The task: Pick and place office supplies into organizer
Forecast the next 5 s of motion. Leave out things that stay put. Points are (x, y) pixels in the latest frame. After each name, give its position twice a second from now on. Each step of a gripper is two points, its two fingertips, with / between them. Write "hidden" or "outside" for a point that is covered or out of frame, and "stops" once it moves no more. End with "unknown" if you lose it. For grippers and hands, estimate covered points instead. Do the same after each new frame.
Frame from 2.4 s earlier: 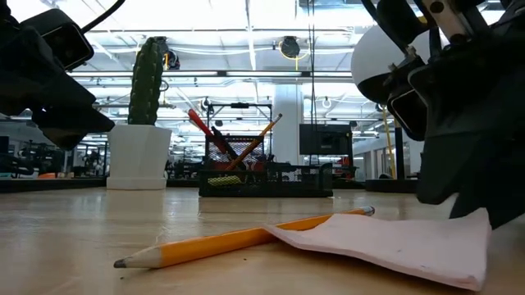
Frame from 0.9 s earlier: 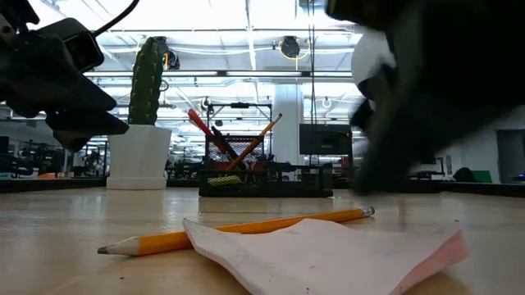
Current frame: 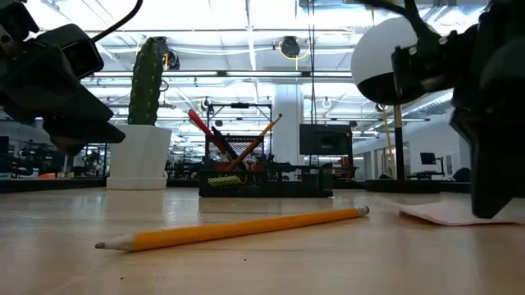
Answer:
pink sticky note: (463, 213) (472, 213) (476, 215) (476, 215) (476, 215) (481, 216) (488, 218) (473, 211) (374, 172) (312, 143) (295, 150)
robot's right gripper: (490, 218)/(490, 218) outside (416, 114)/(414, 119) (416, 148)/(406, 161) (413, 184)/(403, 196) (431, 192)/(418, 209) (447, 219)/(438, 227) (423, 218)/(423, 218) (338, 142)/(338, 142) (312, 126)/(312, 126) (307, 129)/(307, 129)

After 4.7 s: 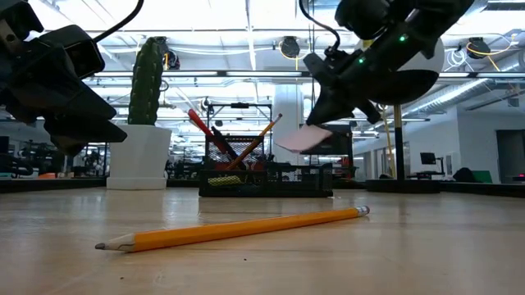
pink sticky note: (304, 139) (289, 157) (297, 181) (299, 187) stops
yellow pencil with eraser: (233, 229) (233, 229) (233, 229) (233, 229) (233, 229) (233, 229) (233, 223) (245, 201) (258, 193) (261, 216) (264, 238)
robot's left gripper: (125, 136)/(115, 116) (126, 136)/(115, 116) (126, 135)/(115, 115) (126, 134)/(116, 113) (126, 131)/(116, 109) (135, 102)/(125, 73) (138, 94)/(128, 63) (142, 95)/(134, 64) (152, 104)/(147, 70) (158, 114)/(157, 84) (162, 111)/(161, 82)
robot's right gripper: (308, 123)/(308, 123) (296, 139)/(296, 139) (290, 144)/(291, 145) (272, 116)/(275, 122) (317, 124)/(308, 130) (360, 200)/(336, 195) (372, 251)/(350, 242) (369, 250)/(367, 249) (335, 183)/(334, 183) (372, 117)/(361, 125) (376, 183)/(327, 182)

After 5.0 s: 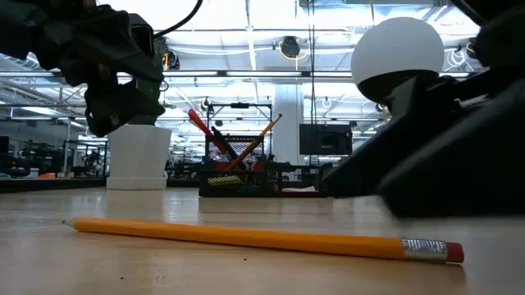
yellow pencil with eraser: (264, 238) (264, 238) (258, 234) (231, 229) (230, 228) (244, 220) (250, 192) (231, 175) (206, 160) (186, 157) (183, 194)
robot's left gripper: (162, 111)/(161, 82) (167, 98)/(164, 66) (168, 96)/(164, 64) (171, 89)/(167, 55) (171, 89)/(167, 55) (171, 88)/(168, 55) (166, 95)/(163, 61) (160, 123)/(159, 91) (139, 165)/(140, 132) (132, 171)/(132, 141) (133, 161)/(133, 161)
robot's right gripper: (376, 183)/(327, 182) (343, 285)/(330, 259) outside outside outside (337, 267)/(336, 266) (308, 191)/(307, 190) (286, 169)/(285, 168) (249, 148)/(248, 148) (242, 146)/(242, 146) (239, 141)/(238, 141)

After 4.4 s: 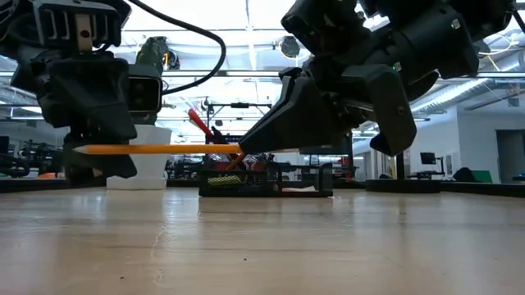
yellow pencil with eraser: (187, 149) (183, 187) (180, 225) (176, 262) (170, 254) (180, 239) (193, 213) (193, 213) (193, 208) (214, 208) (239, 209)
robot's left gripper: (132, 173)/(132, 139) (136, 153)/(136, 152) (134, 168)/(134, 162) (155, 128)/(155, 128) (157, 130)/(156, 120) (159, 126)/(158, 115) (164, 125)/(163, 116) (164, 125)/(163, 115) (170, 111)/(169, 103) (175, 115)/(174, 107) (175, 125)/(174, 112)
robot's right gripper: (243, 149)/(243, 148) (239, 141)/(239, 141) (324, 152)/(305, 156) outside/(320, 282) outside outside outside/(287, 289) outside/(305, 284) outside (309, 280)/(308, 278) (306, 210)/(306, 210)

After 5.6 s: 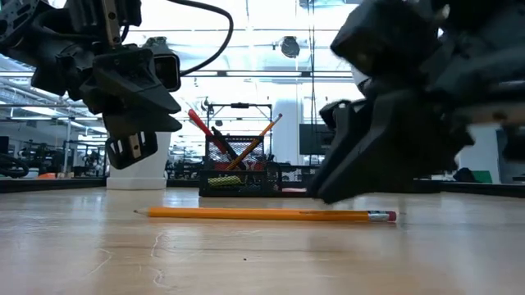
yellow pencil with eraser: (266, 214) (266, 214) (272, 215) (277, 216) (279, 217) (275, 217) (264, 218) (255, 213) (252, 202) (243, 185) (205, 150)
robot's left gripper: (178, 127)/(177, 113) (181, 124)/(180, 111) (187, 120)/(186, 107) (187, 121)/(186, 107) (187, 121)/(186, 107) (189, 121)/(188, 108) (189, 121)/(188, 108) (190, 110)/(189, 96) (199, 112)/(198, 98) (190, 148)/(190, 112) (183, 153)/(183, 123)
robot's right gripper: (322, 202)/(312, 198) (373, 185)/(359, 180) (362, 240)/(353, 233) (370, 281)/(361, 270) outside outside outside (349, 242)/(348, 240) (329, 200)/(328, 198) (302, 183)/(301, 182) (262, 151)/(262, 150)

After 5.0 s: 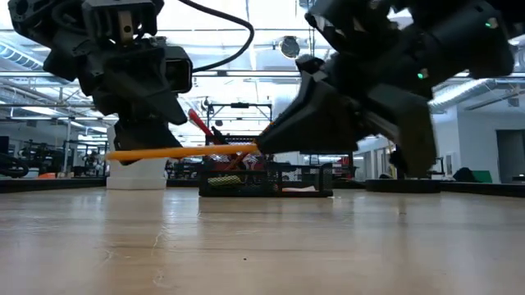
yellow pencil with eraser: (205, 150) (198, 145) (190, 140) (193, 133) (199, 125) (215, 91) (222, 44) (222, 26) stops
robot's left gripper: (183, 153)/(183, 123) (172, 153)/(170, 121) (169, 170)/(169, 165) (173, 163)/(173, 162) (177, 158)/(177, 158) (218, 116)/(218, 116) (233, 48)/(232, 47) (234, 44)/(234, 44) (233, 46)/(233, 45) (233, 46)/(233, 45) (193, 68)/(188, 50)
robot's right gripper: (262, 151)/(262, 150) (242, 142)/(242, 141) (238, 136)/(238, 135) (240, 139)/(239, 136) (250, 96)/(248, 93) (283, 18)/(283, 20) (349, 10)/(345, 22) outside/(292, 13) outside/(277, 16) outside outside

